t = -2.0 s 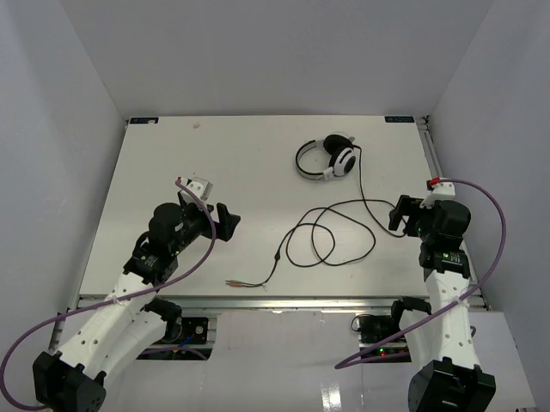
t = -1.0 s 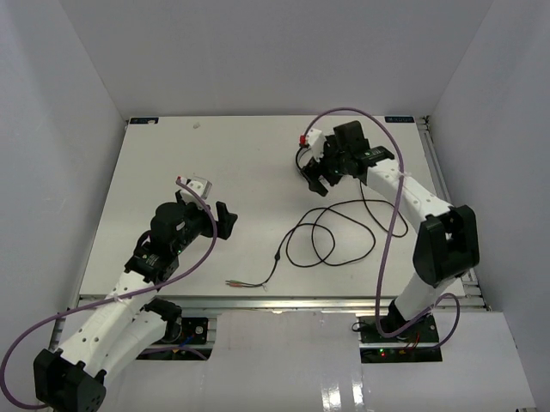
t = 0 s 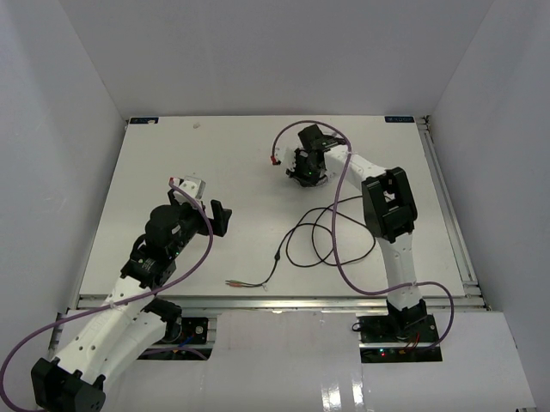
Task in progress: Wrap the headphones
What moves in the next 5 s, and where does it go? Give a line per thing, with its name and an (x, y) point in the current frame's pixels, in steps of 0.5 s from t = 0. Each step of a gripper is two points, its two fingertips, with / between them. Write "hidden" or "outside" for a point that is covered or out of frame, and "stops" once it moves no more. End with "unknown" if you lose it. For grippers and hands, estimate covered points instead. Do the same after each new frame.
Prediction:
white and black headphones: (320, 160) (323, 184) (324, 191) (324, 191) (323, 190) (318, 188) (312, 179) (312, 179) (312, 182) (308, 186) (312, 198)
black headphone cable: (327, 229) (328, 241) (328, 245) (328, 245) (328, 244) (326, 243) stops
robot's right gripper: (302, 186)/(302, 185) (339, 222)/(336, 216) (343, 182)/(358, 165) (332, 214)/(351, 219) (334, 213)/(343, 217) (337, 211)/(337, 212) (342, 184)/(343, 184) (335, 193)/(343, 191) (333, 201)/(341, 202) (330, 205)/(335, 207) (339, 205)/(340, 205)

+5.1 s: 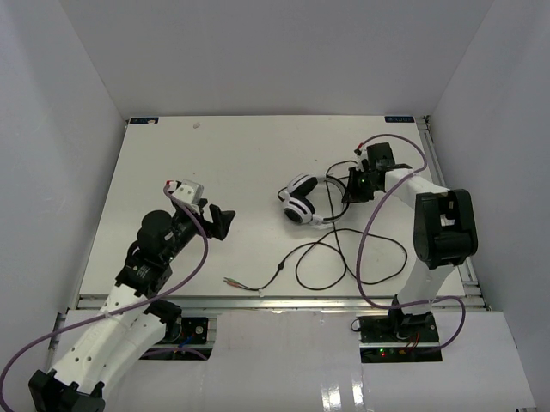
white and black headphones: (314, 201) (330, 198) (337, 184) (344, 180) (344, 183) (344, 182) (345, 169) (334, 167) (331, 154) (326, 152) (329, 144)
black headphone cable: (325, 240) (317, 244) (312, 246) (310, 246) (312, 251) (311, 249) (309, 237) (309, 233) (315, 239) (314, 237) (316, 235)
robot's left gripper: (208, 200)/(234, 211) (241, 216)/(258, 228) (258, 221)/(273, 244) (243, 192)/(263, 214) (250, 202)/(264, 226) (264, 223)/(264, 223) (267, 205)/(267, 205) (286, 200)/(286, 200) (319, 236)/(319, 236) (313, 239)/(313, 239) (311, 239)/(311, 239)
robot's right gripper: (342, 201)/(343, 201) (357, 172)/(357, 171) (364, 153)/(365, 153) (368, 142)/(368, 142) (366, 149)/(367, 149) (367, 151)/(367, 150) (373, 153)/(374, 153) (380, 153)/(381, 153) (369, 148)/(369, 148) (365, 146)/(366, 146) (364, 146)/(364, 146)

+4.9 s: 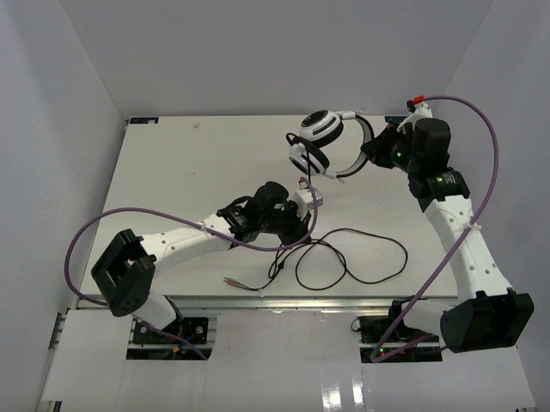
white and black headphones: (328, 144) (333, 140) (338, 140) (338, 141) (337, 170) (331, 219) (326, 225) (321, 214) (312, 223) (308, 230) (307, 222)
black headphone cable: (315, 235) (317, 232) (320, 232) (320, 233) (319, 249) (313, 250) (311, 245) stops
robot's left gripper: (311, 240)/(311, 240) (297, 231)/(307, 247) (288, 241)/(300, 265) (299, 244)/(306, 256) (298, 245)/(298, 245) (275, 197)/(275, 197) (281, 210)/(281, 210) (291, 197)/(291, 197) (279, 190)/(279, 190) (286, 186)/(286, 186) (286, 192)/(286, 192)
robot's right gripper: (364, 146)/(364, 146) (361, 147)/(361, 147) (362, 147)/(362, 147) (360, 146)/(361, 146) (357, 153)/(357, 153) (339, 188)/(339, 188) (349, 187)/(349, 186) (342, 182)/(342, 181) (329, 188)/(330, 188) (313, 193)/(313, 192) (314, 188)/(314, 188)

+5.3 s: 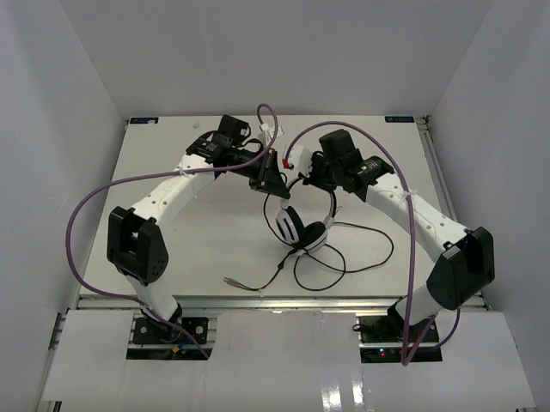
white and black headphones: (306, 218) (309, 189) (319, 153) (327, 129) (333, 121) (338, 118) (346, 123) (355, 129) (355, 146) (353, 186) (351, 201)
black headphone cable: (308, 242) (311, 234) (314, 221) (317, 210) (321, 204) (324, 201) (323, 203) (321, 204) (320, 209) (312, 223) (305, 230)
robot's left gripper: (290, 196)/(290, 196) (290, 203)/(293, 203) (313, 216)/(319, 220) (291, 222)/(303, 240) (301, 215)/(313, 237) (332, 222)/(344, 243) (345, 232)/(345, 232) (319, 226)/(319, 226) (308, 227)/(308, 227) (289, 195)/(289, 195) (304, 186)/(304, 186)
robot's right gripper: (314, 180)/(314, 179) (330, 163)/(330, 163) (343, 142)/(344, 142) (363, 123)/(364, 123) (372, 119)/(372, 119) (373, 118)/(374, 118) (376, 117)/(376, 118) (389, 117)/(389, 117) (382, 118)/(382, 118) (381, 149)/(382, 148) (371, 171)/(371, 171)

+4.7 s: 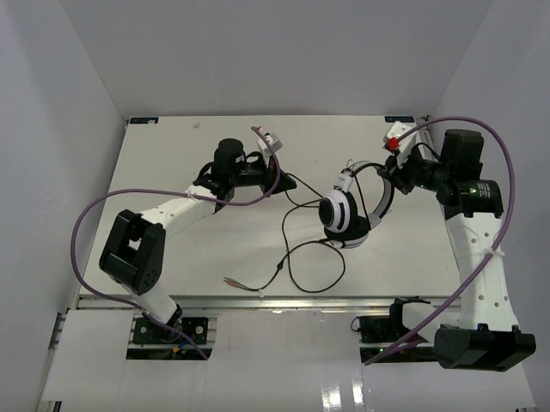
white and black headphones: (354, 207) (349, 197) (331, 179) (327, 163) (317, 144) (330, 135) (331, 135) (333, 135) (338, 133) (349, 130) (362, 132)
black headphone cable: (308, 231) (302, 229) (301, 225) (301, 220) (303, 209) (308, 203) (308, 203) (308, 203) (309, 205) (313, 206) (317, 206)
robot's left gripper: (295, 186)/(295, 186) (306, 195)/(306, 195) (317, 185)/(317, 185) (344, 196)/(348, 195) (341, 222)/(348, 235) (320, 210)/(332, 226) (297, 207)/(311, 225) (290, 213)/(293, 217) (277, 224)/(277, 224) (271, 231)/(271, 231) (266, 228)/(266, 228)
robot's right gripper: (378, 170)/(378, 169) (373, 164)/(374, 163) (359, 148)/(360, 148) (356, 147)/(356, 147) (354, 135)/(355, 135) (366, 127)/(366, 127) (368, 127)/(368, 127) (368, 127)/(368, 127) (375, 126)/(376, 126) (386, 126)/(386, 126) (397, 125)/(397, 125)

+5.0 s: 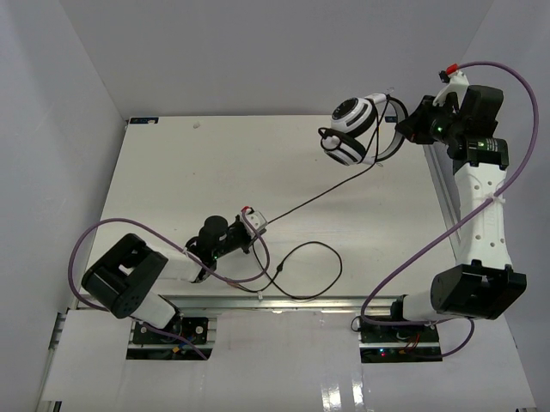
white and black headphones: (362, 130) (358, 162) (347, 198) (334, 193) (321, 155) (321, 142) (324, 130) (323, 133) (320, 138) stops
black headphone cable: (317, 205) (310, 212) (299, 217) (296, 216) (302, 207) (312, 197) (314, 188) stops
robot's left gripper: (266, 229)/(266, 229) (260, 219)/(260, 219) (256, 153)/(256, 153) (279, 159)/(279, 159) (331, 186)/(331, 186) (338, 209)/(347, 215) (313, 224)/(327, 242) (298, 217)/(309, 235) (325, 199)/(340, 222) (351, 189)/(365, 208) (364, 196)/(364, 196)
robot's right gripper: (396, 126)/(397, 126) (383, 129)/(383, 129) (375, 171)/(376, 171) (360, 168)/(360, 168) (353, 139)/(353, 139) (356, 134)/(356, 134) (360, 124)/(361, 124) (358, 127)/(359, 127) (354, 131)/(354, 131) stops

